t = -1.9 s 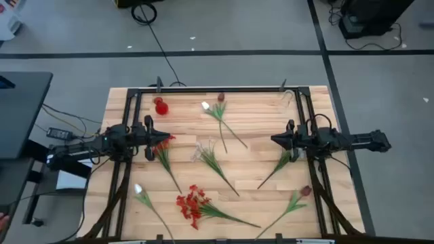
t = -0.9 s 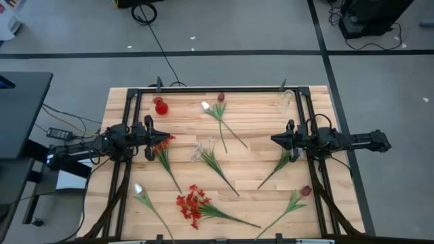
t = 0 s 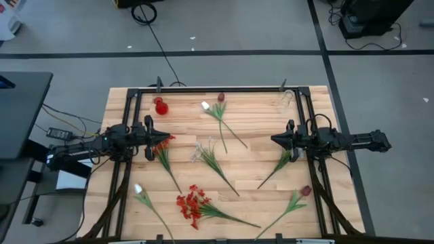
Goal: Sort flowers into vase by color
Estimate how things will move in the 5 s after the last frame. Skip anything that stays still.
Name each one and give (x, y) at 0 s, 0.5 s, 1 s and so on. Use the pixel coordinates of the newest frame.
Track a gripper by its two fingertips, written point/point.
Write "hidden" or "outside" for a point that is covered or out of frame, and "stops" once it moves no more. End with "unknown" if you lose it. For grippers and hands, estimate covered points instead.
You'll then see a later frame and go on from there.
dense white flower bunch: (285, 154) (285, 154) (285, 154) (285, 154) (285, 154) (285, 154) (285, 154) (284, 154) (272, 150) (250, 123) (238, 102)
robot's left gripper: (170, 135)/(170, 137) (170, 135)/(170, 136) (170, 135)/(170, 136) (169, 130)/(169, 131) (169, 121)/(169, 122) (173, 120)/(173, 120) (178, 130)/(179, 131) (179, 135)/(180, 137) (181, 133)/(182, 136) (195, 124)/(196, 127) (221, 116)/(221, 124)
robot's right gripper: (271, 138)/(271, 136) (271, 138)/(271, 136) (276, 126)/(276, 125) (282, 109)/(281, 110) (250, 124)/(251, 126) (269, 170)/(273, 171) (280, 164)/(286, 167) (278, 157)/(287, 162) (269, 154)/(270, 155) (242, 127)/(242, 127) (229, 105)/(230, 104)

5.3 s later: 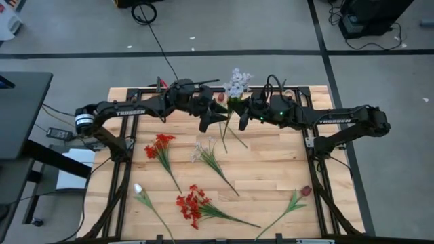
dense white flower bunch: (235, 94) (234, 93) (234, 96) (275, 74) (289, 69) (300, 68) (294, 75) stops
robot's left gripper: (229, 112)/(229, 118) (233, 115)/(233, 116) (230, 118)/(230, 119) (215, 104)/(218, 110) (206, 91)/(209, 97) (203, 93)/(207, 99) (198, 99)/(202, 104) (190, 105)/(194, 110) (183, 110)/(188, 116) (184, 130)/(188, 136) (184, 135)/(186, 143)
robot's right gripper: (228, 102)/(228, 101) (227, 103)/(228, 100) (227, 105)/(227, 104) (268, 76)/(269, 75) (295, 63)/(296, 63) (298, 69)/(298, 69) (286, 81)/(293, 80) (290, 96)/(297, 96) (284, 110)/(291, 110) (273, 129)/(280, 129) (228, 144)/(233, 143)

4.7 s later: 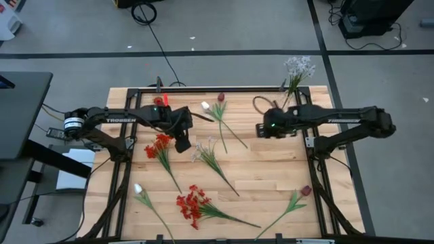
sparse white flower bunch: (212, 161) (212, 161) (212, 161) (213, 161) (214, 160) (216, 149) (215, 112) (211, 98) (207, 84) (204, 74) (206, 79)
robot's left gripper: (184, 134)/(187, 141) (182, 136)/(184, 144) (181, 136)/(182, 144) (182, 133)/(183, 141) (182, 129)/(183, 137) (182, 128)/(185, 136) (196, 112)/(198, 119) (204, 90)/(206, 97) (211, 90)/(212, 96) (214, 97)/(214, 97) (213, 101)/(213, 101)
robot's right gripper: (261, 135)/(268, 135) (214, 147)/(218, 144) (206, 163)/(211, 157) (208, 160)/(214, 153) (210, 162)/(215, 157) (216, 151)/(216, 151) (218, 103)/(218, 103) (212, 71)/(212, 71) (208, 74)/(208, 74) (209, 76)/(209, 76) (211, 98)/(213, 90)

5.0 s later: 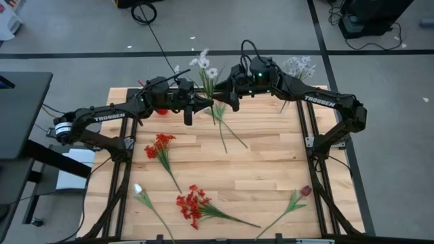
sparse white flower bunch: (206, 79) (207, 84) (213, 81) (244, 70) (289, 66) (298, 74) (295, 81) (291, 86) (290, 85) stops
robot's left gripper: (213, 101)/(213, 101) (215, 109)/(215, 109) (215, 108)/(215, 109) (206, 104)/(207, 108) (199, 93)/(200, 97) (197, 88)/(199, 91) (196, 87)/(199, 90) (193, 95)/(196, 98) (194, 100)/(196, 104) (193, 109)/(194, 113) (188, 115)/(189, 120)
robot's right gripper: (211, 98)/(213, 90) (210, 100)/(211, 95) (212, 95)/(212, 95) (242, 79)/(242, 79) (289, 75)/(290, 75) (298, 76)/(298, 76) (288, 84)/(292, 84) (296, 95)/(302, 96) (279, 117)/(284, 119) (246, 137)/(251, 137) (256, 185)/(261, 183)

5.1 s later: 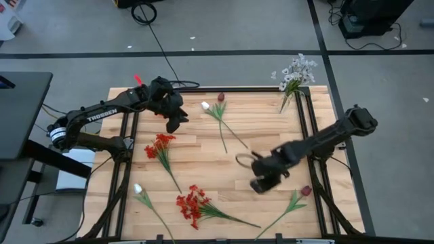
dark red tulip: (290, 207) (290, 207) (285, 204) (276, 199) (267, 194) (243, 176) (234, 159) (232, 149) (228, 118) (225, 99) (223, 94)
robot's left gripper: (188, 116)/(188, 121) (197, 137)/(197, 142) (198, 156)/(199, 162) (200, 154)/(201, 160) (209, 150)/(209, 157) (217, 150)/(216, 157) (227, 143)/(225, 150) (223, 145)/(223, 146) (219, 147)/(219, 147) (223, 111)/(223, 111) (223, 111)/(223, 111)
robot's right gripper: (262, 195)/(266, 192) (291, 208)/(290, 203) (290, 213)/(286, 207) (287, 211)/(287, 211) (276, 206)/(276, 206) (234, 169)/(235, 169) (229, 155)/(229, 155) (227, 149)/(228, 150) (237, 113)/(241, 111) (230, 106)/(234, 102) (221, 106)/(224, 102)

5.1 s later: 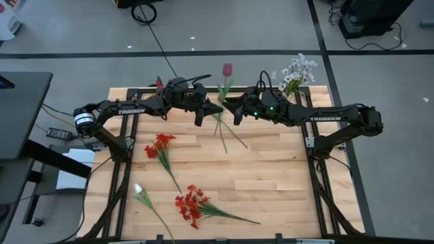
dark red tulip: (223, 94) (223, 97) (247, 87) (293, 79) (305, 74) (299, 79) (295, 84) (295, 86) stops
robot's left gripper: (223, 110)/(223, 110) (221, 117)/(221, 117) (216, 111)/(215, 114) (211, 105)/(212, 108) (211, 103)/(212, 106) (212, 105)/(212, 108) (211, 107)/(212, 110) (211, 112)/(212, 115) (207, 118)/(209, 121) (204, 118)/(206, 122) (204, 122)/(206, 126)
robot's right gripper: (222, 103)/(225, 99) (220, 104)/(221, 102) (243, 94)/(243, 94) (290, 81)/(290, 81) (306, 71)/(306, 71) (299, 75)/(299, 75) (288, 89)/(293, 90) (292, 114)/(298, 116) (265, 113)/(269, 114) (240, 121)/(244, 119) (221, 133)/(225, 131)

